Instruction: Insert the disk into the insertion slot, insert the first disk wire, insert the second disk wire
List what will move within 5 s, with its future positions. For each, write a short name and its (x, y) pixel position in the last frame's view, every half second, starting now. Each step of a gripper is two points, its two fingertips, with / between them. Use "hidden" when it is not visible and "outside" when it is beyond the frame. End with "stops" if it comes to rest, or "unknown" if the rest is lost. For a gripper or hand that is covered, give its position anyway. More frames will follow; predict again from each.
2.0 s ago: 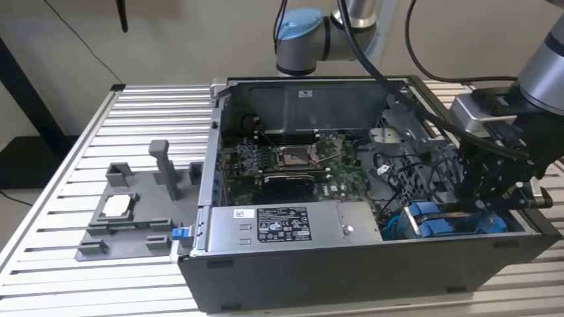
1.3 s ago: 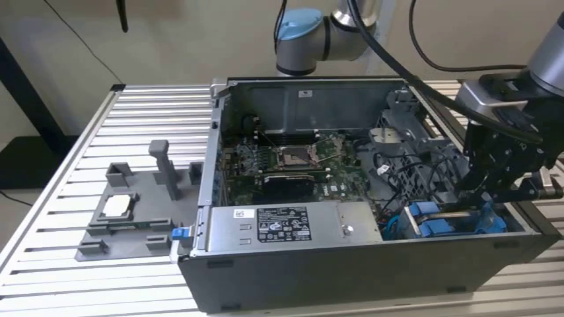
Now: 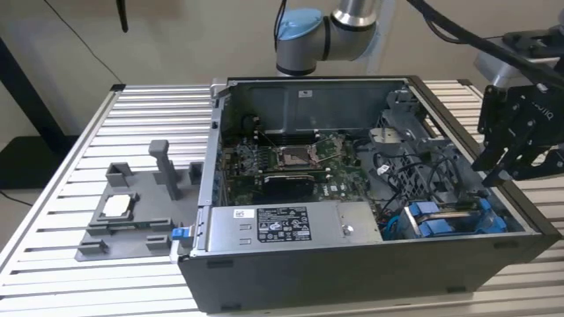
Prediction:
gripper: (480, 169)/(490, 183) (486, 161)/(497, 175) (487, 160)/(498, 174) (487, 159)/(498, 173) (481, 152)/(491, 166) (473, 144)/(483, 157) (467, 137)/(476, 150) (463, 137)/(471, 150) (454, 138)/(462, 150) (442, 139)/(449, 151) (432, 139)/(439, 152)

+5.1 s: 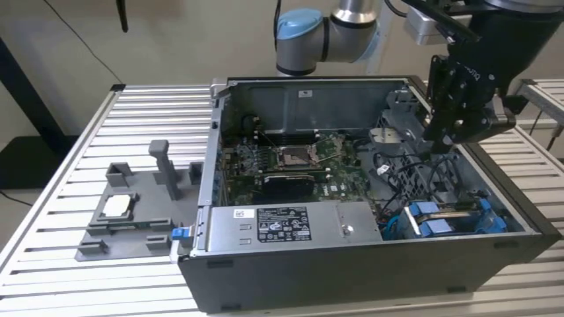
gripper: (431, 140)/(438, 152) (428, 140)/(435, 152) (428, 140)/(435, 152) (427, 140)/(434, 152) (426, 140)/(433, 152) (421, 141)/(428, 153) (418, 144)/(425, 156) (417, 146)/(424, 158) (415, 149)/(423, 161) (414, 151)/(422, 163) (415, 154)/(422, 163)

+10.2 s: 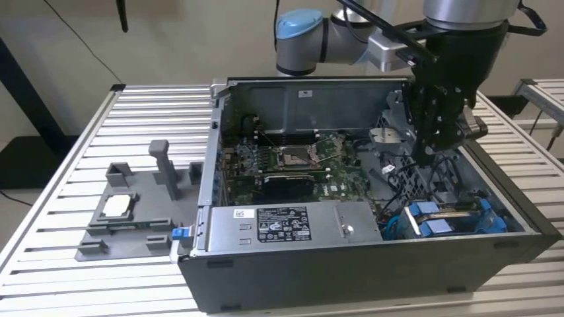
black disk cable with white tag: (407, 167) (410, 168) (412, 170) (415, 171) (418, 172) (422, 173) (423, 173) (421, 173) stops
gripper: (420, 160)/(422, 163) (420, 160)/(422, 163) (424, 164)/(427, 167) (432, 171)/(434, 174) (439, 179)/(441, 182) (445, 187)/(448, 190) (447, 189)/(450, 192) (447, 189)/(449, 192) (441, 181)/(444, 184) (436, 173)/(438, 177) (438, 173)/(440, 176)

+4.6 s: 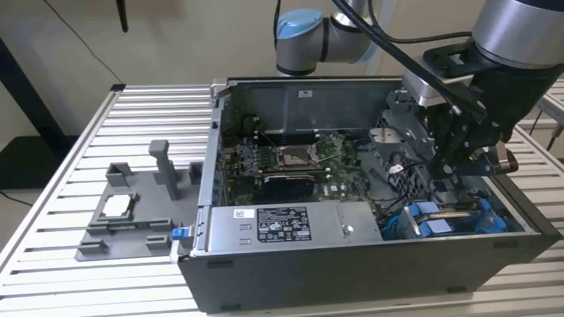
black disk cable with white tag: (417, 171) (419, 172) (421, 173) (422, 174) (423, 177) stops
gripper: (435, 172)/(438, 176) (439, 173)/(441, 177) (444, 175)/(447, 179) (446, 180)/(449, 184) (447, 185)/(450, 189) (446, 190)/(448, 194) (448, 192)/(450, 196) (449, 194)/(451, 198) stops

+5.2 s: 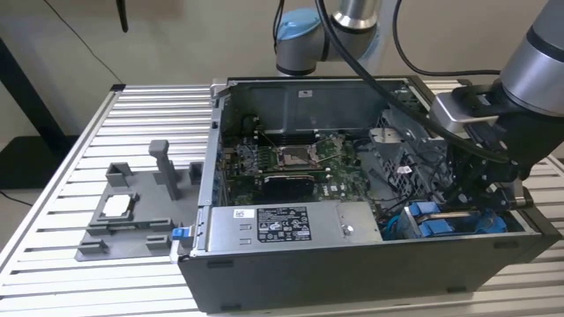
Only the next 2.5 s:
gripper: (451, 199)/(453, 203) (450, 202)/(452, 205) (448, 202)/(450, 206) (446, 199)/(451, 207) (450, 193)/(455, 202) (453, 188)/(458, 197)

